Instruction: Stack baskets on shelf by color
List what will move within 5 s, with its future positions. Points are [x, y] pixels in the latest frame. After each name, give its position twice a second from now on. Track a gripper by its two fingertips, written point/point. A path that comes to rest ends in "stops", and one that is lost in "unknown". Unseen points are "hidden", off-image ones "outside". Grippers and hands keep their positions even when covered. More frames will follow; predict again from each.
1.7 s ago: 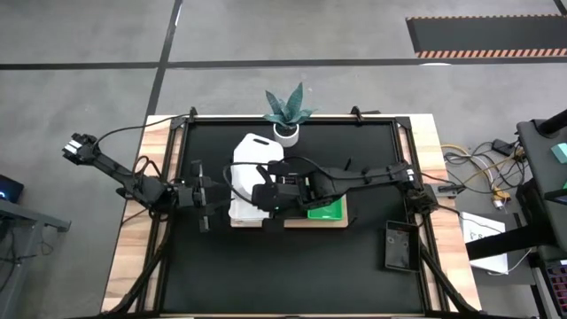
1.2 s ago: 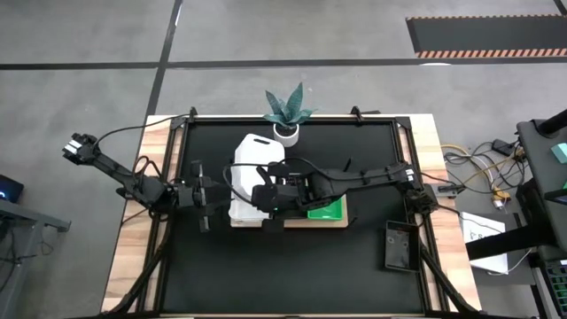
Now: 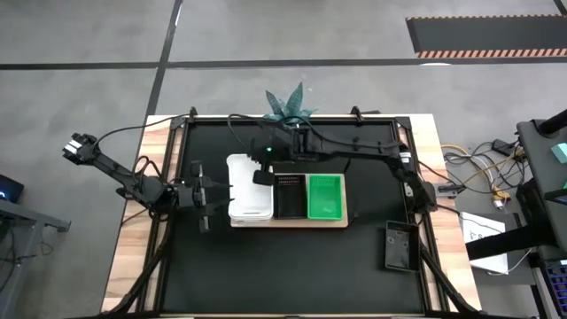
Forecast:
white plastic basket: [251, 184] [251, 184] [251, 184] [251, 184] [251, 184] [251, 184] [251, 184] [251, 184] [252, 181] [258, 176] [258, 175]
white plastic basket: [251, 190] [251, 190] [251, 190] [251, 190] [251, 190] [251, 190] [251, 190] [251, 190] [252, 185] [259, 181] [260, 181]
left gripper: [233, 185]/[235, 199] [232, 185]/[235, 199] [233, 186]/[235, 199] [251, 182]/[255, 193] [273, 194]/[271, 209] [281, 197]/[274, 213] [280, 200]/[268, 210] [276, 206]/[270, 209] [276, 205]/[271, 207] [276, 203]/[271, 206] [275, 200]/[270, 203]
right gripper: [248, 156]/[253, 159] [247, 156]/[255, 163] [249, 154]/[258, 166] [294, 182]/[294, 200] [324, 192]/[327, 205] [345, 188]/[347, 201] [356, 183]/[357, 198] stops

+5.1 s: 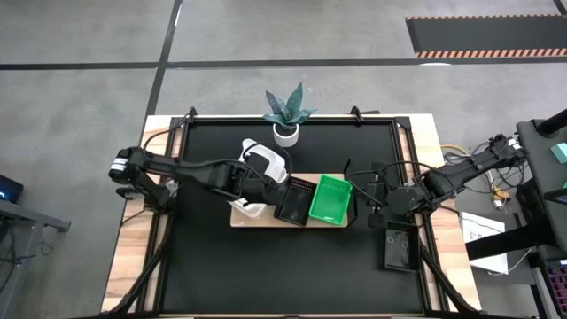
white plastic basket: [258, 175] [248, 177] [245, 181] [244, 186] [246, 191] stops
white plastic basket: [260, 182] [251, 183] [247, 184] [246, 189] [247, 193] stops
left gripper: [275, 199]/[270, 202] [274, 198]/[267, 198] [274, 199]/[265, 199] [275, 204]/[265, 202] [276, 203]/[267, 200] [278, 206]/[267, 206] [281, 212]/[270, 217] [282, 213]/[271, 219] [281, 216]/[271, 221] [279, 222]/[271, 225] [279, 223]/[271, 226]

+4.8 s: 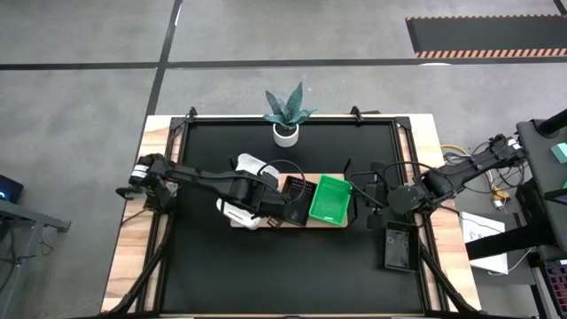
white plastic basket: [249, 190] [247, 193] [244, 196] [242, 198] [247, 200] [259, 193] stops
white plastic basket: [250, 193] [248, 196] [246, 198] [244, 200] [248, 202] [260, 196] stops
left gripper: [280, 222]/[272, 226] [276, 223]/[269, 227] [273, 224]/[266, 228] [269, 225]/[263, 229] [276, 223]/[268, 224] [281, 211]/[267, 207] [270, 194]/[268, 213] [256, 204]/[255, 220] [244, 201]/[245, 215] [237, 200]/[237, 206] [236, 199]/[234, 203]
right gripper: [356, 183]/[357, 198] [356, 183]/[357, 198] [356, 183]/[357, 198] [356, 183]/[357, 198] [356, 183]/[357, 198] [356, 183]/[357, 198] [337, 188]/[336, 195] [298, 168]/[296, 178] [274, 159]/[272, 169] [266, 158]/[266, 164] [264, 156]/[265, 159]

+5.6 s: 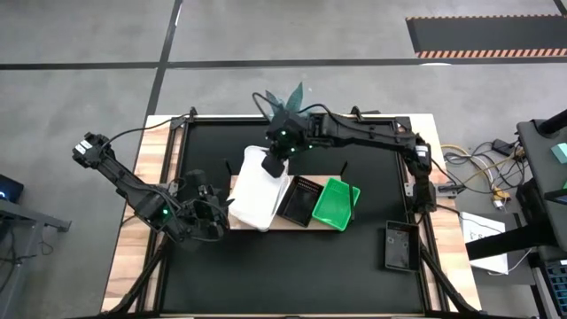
white plastic basket: [259, 187] [258, 186] [258, 187] [259, 189] [260, 191] [260, 191] [256, 190] [249, 189] stops
white plastic basket: [262, 195] [262, 194] [261, 194] [261, 194] [261, 194] [261, 194] [256, 193] [249, 191] stops
left gripper: [236, 198]/[234, 202] [236, 198]/[234, 202] [238, 199]/[237, 204] [245, 202]/[245, 208] [252, 204]/[253, 212] [265, 196]/[266, 201] [270, 189]/[270, 192] [264, 186]/[264, 189] [259, 188]/[259, 191] [253, 196]/[253, 199] [245, 213]/[245, 215]
right gripper: [265, 150]/[266, 153] [265, 153]/[266, 156] [267, 154]/[268, 159] [273, 155]/[275, 163] [279, 155]/[281, 167] [284, 167]/[286, 177] [286, 175]/[289, 182] [290, 178]/[294, 182] [296, 179]/[300, 182] [292, 178]/[296, 181] [289, 179]/[293, 181]

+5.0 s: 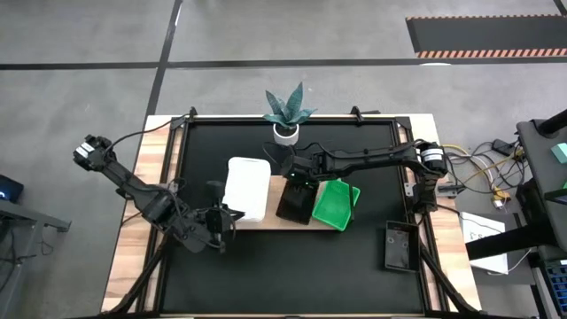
black plastic basket: [298, 199] [296, 198] [294, 197] [292, 197] [290, 196] stops
right gripper: [289, 179]/[293, 181] [284, 178]/[288, 181] [280, 180]/[284, 183] [276, 186]/[281, 189] [274, 187]/[279, 190] [271, 187]/[276, 190] [273, 185]/[279, 191] [277, 179]/[284, 184] [278, 175]/[286, 180] [292, 177]/[299, 181] [306, 179]/[313, 183]

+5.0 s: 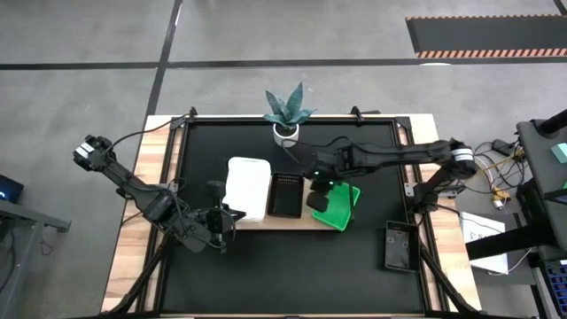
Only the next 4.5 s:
green plastic basket: [336, 204] [336, 204] [329, 201] [324, 198] [320, 198] stops
right gripper: [307, 179]/[314, 183] [320, 191]/[324, 194] [310, 192]/[315, 195] [305, 191]/[309, 193] [301, 194]/[306, 197] [298, 198]/[302, 201] stops

